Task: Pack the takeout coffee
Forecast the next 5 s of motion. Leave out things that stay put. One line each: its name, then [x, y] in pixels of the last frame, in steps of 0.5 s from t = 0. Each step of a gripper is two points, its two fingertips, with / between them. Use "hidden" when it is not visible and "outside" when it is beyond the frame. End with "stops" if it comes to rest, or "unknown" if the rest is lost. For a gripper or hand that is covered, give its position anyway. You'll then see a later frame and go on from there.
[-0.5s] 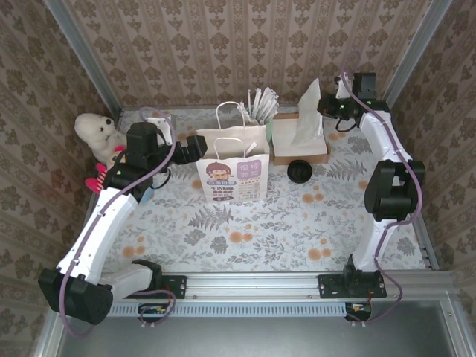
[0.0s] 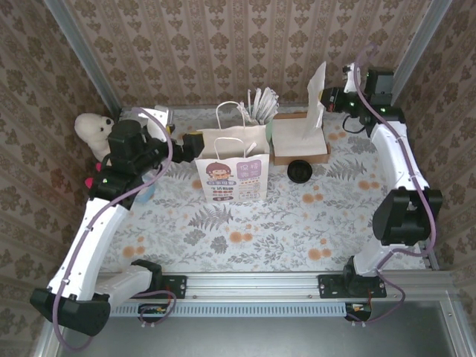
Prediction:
white paper napkin: [315, 100] [284, 96] [253, 92] [243, 91] [248, 92] [252, 92] [251, 102] [245, 101] [240, 104] [238, 124] [229, 137]
robot's left gripper: [175, 127]/[201, 134] [204, 90]/[224, 115] [234, 90]/[243, 125] [247, 83]/[253, 121] [238, 102]/[240, 113] [235, 109]/[236, 110] [235, 109]/[235, 110] [231, 105]/[232, 106] [224, 110]/[231, 128] [183, 108]/[209, 117] [152, 139]/[179, 128]
robot's right gripper: [319, 95]/[320, 95] [285, 88]/[285, 88] [261, 87]/[261, 86] [237, 101]/[237, 100] [247, 91]/[247, 90] [269, 94]/[286, 72] [252, 126]/[255, 99] [247, 125]/[249, 106] [247, 112]/[248, 111] [249, 128]/[249, 128] [242, 141]/[242, 141]

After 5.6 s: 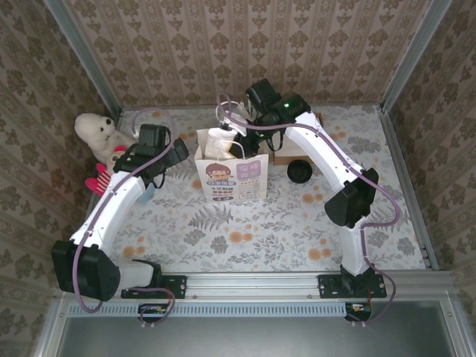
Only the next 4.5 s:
white paper napkin: [219, 145] [216, 155] [216, 155] [219, 153] [227, 152] stops
printed paper takeout bag: [233, 163] [233, 164] [233, 164] [236, 163] [243, 163] stops
robot's left gripper: [153, 161]/[178, 149] [159, 164]/[184, 153] [163, 178]/[187, 166] [172, 187]/[194, 174] [185, 182]/[206, 169] [159, 170]/[182, 158] [130, 172]/[155, 164] [140, 173]/[165, 171] stops
robot's right gripper: [228, 154]/[229, 151] [227, 154]/[229, 143] [242, 139]/[261, 117] [283, 138]/[312, 135] [308, 138]/[336, 143] [344, 157]/[371, 169] [354, 172]/[378, 185] [341, 163]/[365, 170] [328, 162]/[353, 165] [323, 162]/[349, 164]

